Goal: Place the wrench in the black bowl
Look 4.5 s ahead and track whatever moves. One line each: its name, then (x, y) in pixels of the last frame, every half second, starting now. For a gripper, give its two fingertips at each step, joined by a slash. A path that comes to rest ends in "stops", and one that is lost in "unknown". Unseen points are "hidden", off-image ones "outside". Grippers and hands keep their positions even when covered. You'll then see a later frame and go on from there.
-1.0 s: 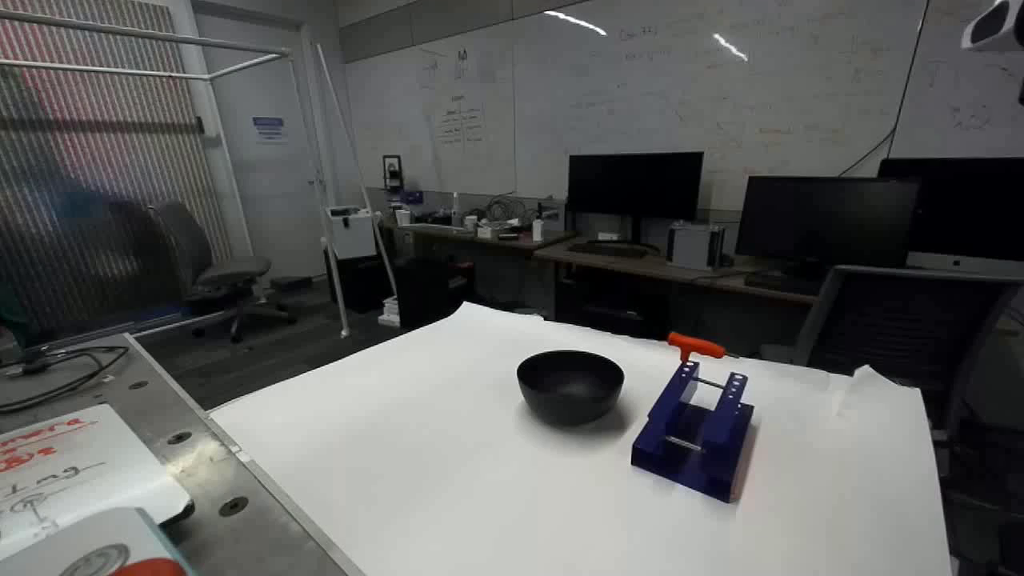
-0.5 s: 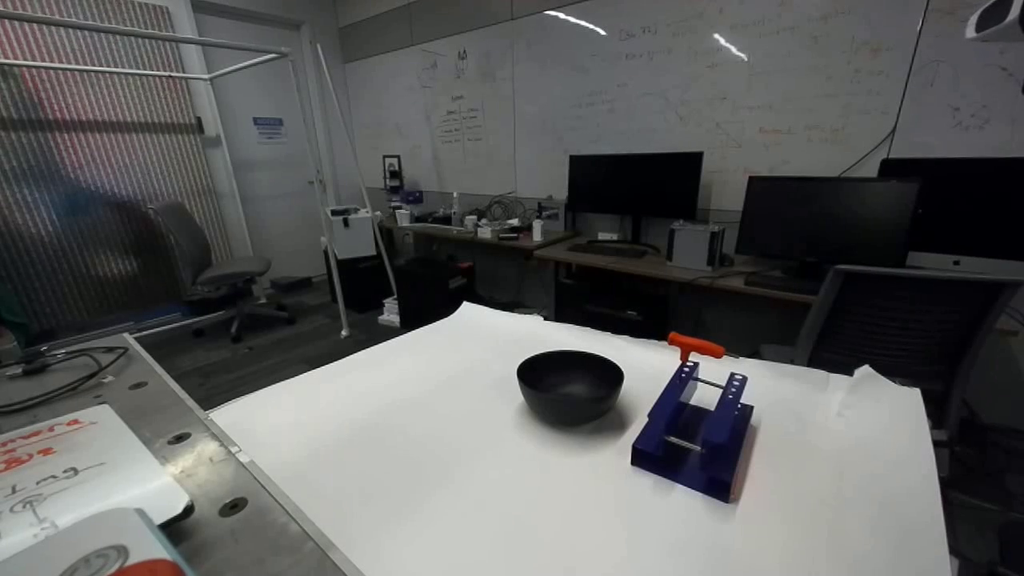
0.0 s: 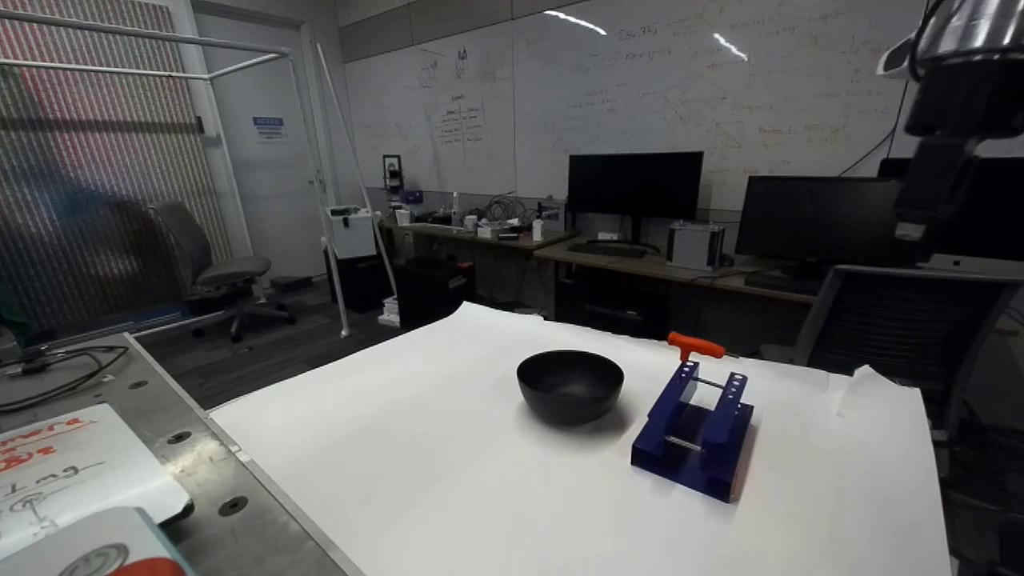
orange T-handle wrench: (691, 357) (691, 357) (691, 357) (691, 356) (693, 338) (688, 287) (662, 270) (624, 329) (606, 369) (598, 400)
gripper: (913, 263)/(899, 270) (780, 311)/(752, 324) (728, 335)/(698, 349) (709, 351)/(687, 363) (694, 346)/(688, 350) (702, 269)/(695, 272) (666, 262)/(657, 260) (625, 335)/(615, 333) (608, 361)/(593, 357) (613, 350)/(574, 337)

